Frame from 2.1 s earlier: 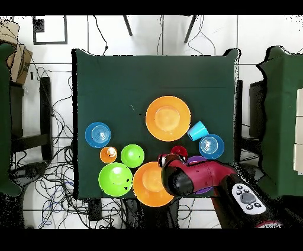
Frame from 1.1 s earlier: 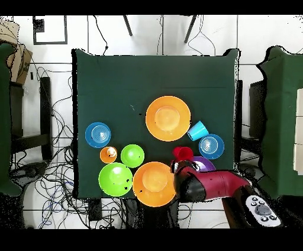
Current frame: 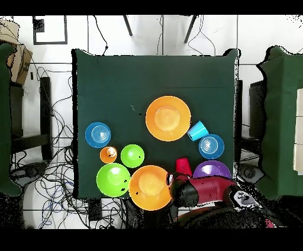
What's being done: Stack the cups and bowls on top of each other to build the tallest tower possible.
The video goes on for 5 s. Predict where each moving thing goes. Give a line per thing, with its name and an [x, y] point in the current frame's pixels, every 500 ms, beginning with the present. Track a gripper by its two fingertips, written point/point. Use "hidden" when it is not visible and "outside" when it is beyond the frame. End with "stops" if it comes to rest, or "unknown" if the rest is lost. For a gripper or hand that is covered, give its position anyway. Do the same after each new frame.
red plastic cup: [183, 168] [184, 168] [186, 165] [188, 162] [188, 161] [189, 163] [188, 166] [183, 169] [176, 166] [173, 160] [171, 155]
gripper: [173, 175]/[181, 176] [173, 175]/[182, 175] [177, 172]/[185, 174] [182, 170]/[183, 170] [180, 169]/[180, 169] [180, 170]/[180, 170] [181, 174]/[181, 174] [177, 176]/[177, 176] [168, 174]/[168, 174] [166, 162]/[166, 162] [165, 155]/[165, 155]

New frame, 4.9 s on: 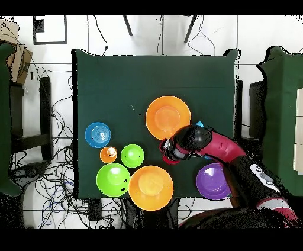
red plastic cup: [171, 155] [169, 153] [167, 156] [167, 153] [168, 147] [169, 143] [169, 140] [167, 138] [165, 134] [165, 131] [165, 130]
large orange bowl: [168, 118] [168, 118] [168, 118] [168, 118] [167, 120] [165, 125] [163, 124] [164, 122] [168, 122] stops
gripper: [165, 155]/[165, 155] [163, 154]/[163, 154] [160, 157]/[160, 157] [161, 156]/[161, 156] [163, 147]/[163, 147] [162, 144]/[162, 144] [162, 140]/[162, 140] [160, 138]/[160, 138] [157, 134]/[157, 134] [158, 130]/[158, 130] [157, 128]/[160, 130]

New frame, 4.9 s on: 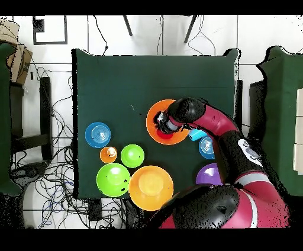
red plastic cup: [165, 130] [166, 130] [166, 131] [164, 128] [162, 119] [164, 127] [164, 124] hidden hidden hidden hidden
gripper: [158, 129]/[158, 129] [156, 126]/[163, 131] [162, 125]/[169, 130] [166, 124]/[174, 130] [167, 117]/[174, 123] [162, 122]/[169, 127] [159, 124]/[166, 129] [162, 126]/[162, 126] [163, 125]/[163, 126] [160, 125]/[168, 130] [164, 125]/[172, 128]

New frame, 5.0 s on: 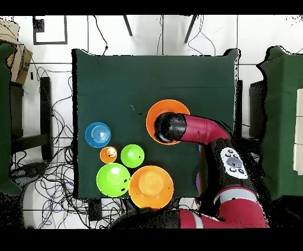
gripper: [164, 124]/[172, 128] [166, 121]/[175, 125] [170, 120]/[179, 124] [167, 122]/[176, 125] [164, 124]/[173, 127] [171, 122]/[179, 126] [171, 123]/[180, 127] [169, 123]/[177, 127] [167, 122]/[175, 125] [166, 122]/[174, 125] [163, 123]/[172, 126]

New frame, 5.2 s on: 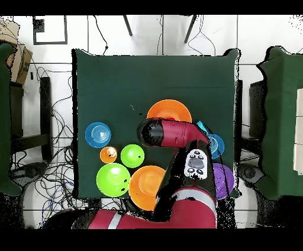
large orange bowl: [151, 188] [151, 188] [151, 188] [151, 188] [151, 188] [151, 191] [155, 204] [156, 205] stops
gripper: [163, 124]/[172, 127] [162, 127]/[171, 130] [160, 133]/[169, 137] [158, 145]/[167, 149] [153, 151]/[161, 155] [142, 165]/[150, 169] [138, 187]/[146, 190] [145, 186]/[153, 189] [148, 186]/[156, 191] [145, 190]/[153, 194] [142, 193]/[150, 197]

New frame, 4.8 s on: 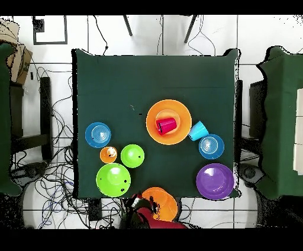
large orange bowl: [157, 205] [157, 205] [162, 206] [163, 206] [164, 204] [167, 196] [170, 188] [173, 183] [173, 177] [173, 171] [168, 168]
gripper: [142, 193]/[150, 197] [144, 193]/[151, 198] [148, 195]/[148, 195] [148, 195]/[148, 195] [150, 193]/[150, 193] [154, 184]/[154, 184] [157, 171]/[157, 171] [159, 170]/[159, 170] [163, 167]/[163, 167] [165, 163]/[165, 163] [156, 164]/[156, 164]

